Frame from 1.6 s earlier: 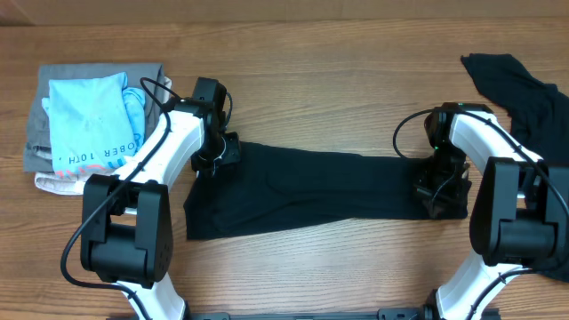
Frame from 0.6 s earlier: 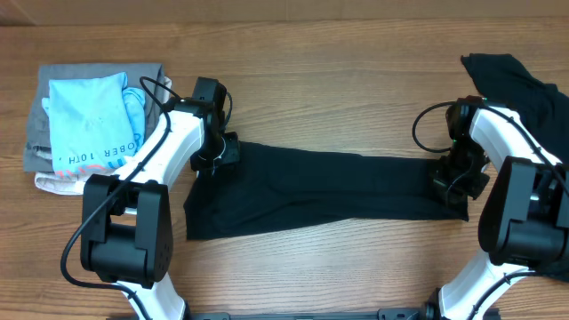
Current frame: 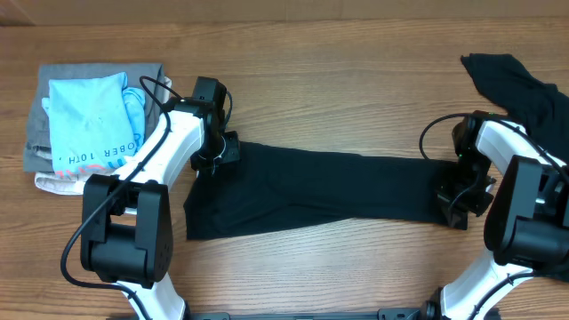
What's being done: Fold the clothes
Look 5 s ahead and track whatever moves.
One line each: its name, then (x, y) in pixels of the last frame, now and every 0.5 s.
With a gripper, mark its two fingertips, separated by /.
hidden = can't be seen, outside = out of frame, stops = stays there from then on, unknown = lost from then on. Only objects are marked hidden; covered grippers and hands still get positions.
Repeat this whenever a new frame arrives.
black shirt: (311, 188) (311, 188) (311, 188) (311, 188) (311, 188) (311, 188) (311, 188) (311, 188) (309, 186) (293, 180) (283, 177)
robot's left gripper: (223, 167)/(231, 165) (223, 166)/(231, 164) (224, 166)/(231, 165) (224, 166)/(231, 165) (224, 166)/(231, 165) (226, 169)/(226, 169) (207, 154)/(208, 154) (219, 189)/(221, 189) (214, 171)/(217, 171) (194, 154)/(196, 153) (194, 124)/(206, 119)
robot's right gripper: (453, 226)/(454, 226) (433, 183)/(433, 183) (346, 181)/(346, 181) (317, 192)/(317, 192) (312, 205)/(312, 205) (320, 211)/(320, 211) (334, 181)/(339, 182) (396, 160)/(425, 170) (437, 159)/(468, 176) (452, 167)/(480, 187) (439, 179)/(456, 192)

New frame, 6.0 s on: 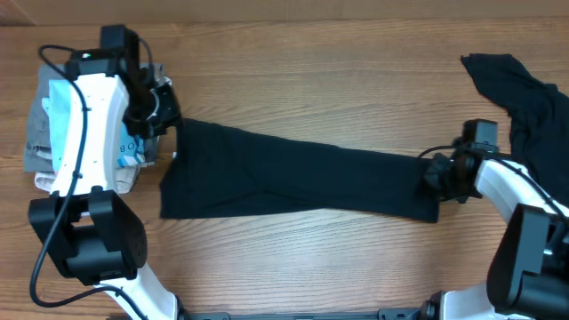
black shirt: (283, 177) (344, 173) (342, 171) (326, 171) (309, 172) (298, 172) (298, 172) (298, 172) (311, 172) (349, 169) (382, 162)
robot's left gripper: (167, 132)/(183, 124) (156, 141)/(172, 132) (154, 142)/(173, 132) (152, 143)/(175, 130) (152, 143)/(175, 130) stops
robot's right gripper: (431, 183)/(431, 183) (490, 172)/(490, 172) (464, 140)/(464, 140) (388, 134)/(388, 134) (328, 138)/(328, 138) (292, 145)/(306, 149) (338, 164)/(350, 167) (376, 165)/(387, 169) (379, 177)/(380, 178) (444, 157)/(445, 157) (431, 133)/(431, 133)

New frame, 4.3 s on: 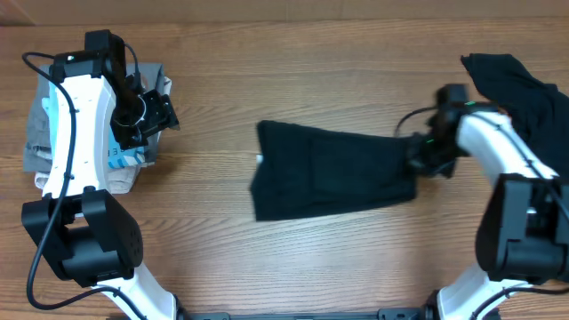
black shirt: (331, 172) (377, 163) (366, 164) (344, 167) (335, 169) (328, 171) (321, 172) (321, 172) (321, 174) (318, 174) (313, 174)
robot's left gripper: (149, 144)/(178, 128) (149, 144)/(179, 128) (148, 144)/(180, 127) (147, 144)/(180, 126) (147, 143)/(180, 125) (155, 139)/(184, 124) (215, 136)/(218, 135) (272, 159)/(272, 159) (288, 169)/(288, 169) stops
robot's right gripper: (411, 171)/(411, 171) (457, 133)/(458, 133) (384, 136)/(384, 136) (340, 142)/(340, 142) (324, 149)/(324, 149) (315, 158)/(315, 158) (305, 161)/(306, 161) (305, 161)/(305, 161) (308, 167)/(308, 167) (304, 164)/(304, 164) (301, 162)/(301, 162)

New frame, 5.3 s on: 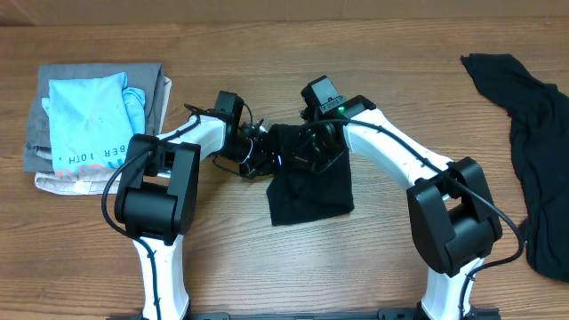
robot's left gripper: (287, 170)/(287, 170) (287, 170)/(287, 170) (248, 156)/(257, 152) (239, 150)/(250, 145) (252, 137)/(252, 136) (299, 126)/(299, 126) (302, 140)/(302, 140) (302, 106)/(302, 106) (296, 155)/(296, 155) (289, 188)/(289, 188) (287, 193)/(288, 193)
robot's right gripper: (290, 165)/(290, 165) (280, 164)/(280, 164) (280, 163)/(281, 163) (270, 157)/(281, 163) (304, 148)/(315, 153) (324, 178)/(324, 178) (325, 197)/(325, 197) (324, 196)/(325, 196) (326, 149)/(326, 149) (327, 137)/(327, 137) (324, 133)/(326, 133)

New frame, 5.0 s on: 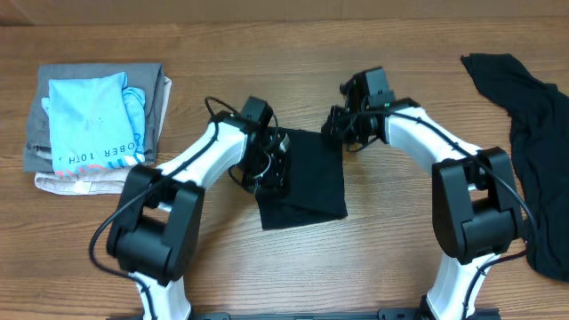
black shirt: (303, 179) (303, 179) (303, 179) (303, 179) (303, 179) (299, 180) (289, 175) (256, 126) (187, 91) (111, 62) (86, 59)
robot's left gripper: (287, 193)/(288, 193) (270, 156)/(273, 156) (253, 174)/(285, 172) (255, 176)/(286, 176) (257, 179)/(288, 179) (270, 180)/(280, 180) (265, 171)/(266, 171) (250, 117)/(251, 118) (185, 71)/(186, 71) (87, 59)/(88, 58) (71, 46)/(72, 45)
robot's right gripper: (324, 133)/(326, 133) (372, 69)/(406, 86) (389, 70)/(422, 90) stops

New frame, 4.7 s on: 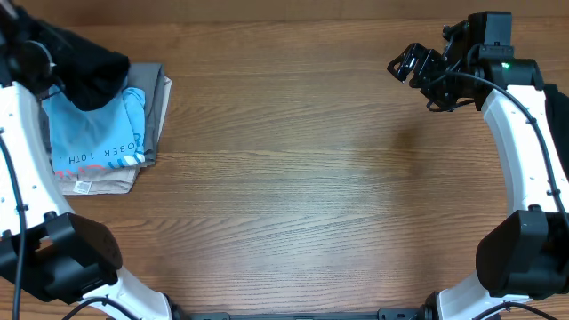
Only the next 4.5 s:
black shirt: (82, 64) (89, 55) (87, 73) (85, 89) (84, 105) stops
robot's left gripper: (64, 51)/(65, 50) (73, 46)/(73, 45) (66, 62)/(67, 61) (64, 87)/(73, 66) (48, 107)/(49, 102) (92, 107)/(92, 107) (104, 114)/(104, 114) (35, 86)/(35, 86) (52, 122)/(52, 122) (49, 135)/(49, 135)

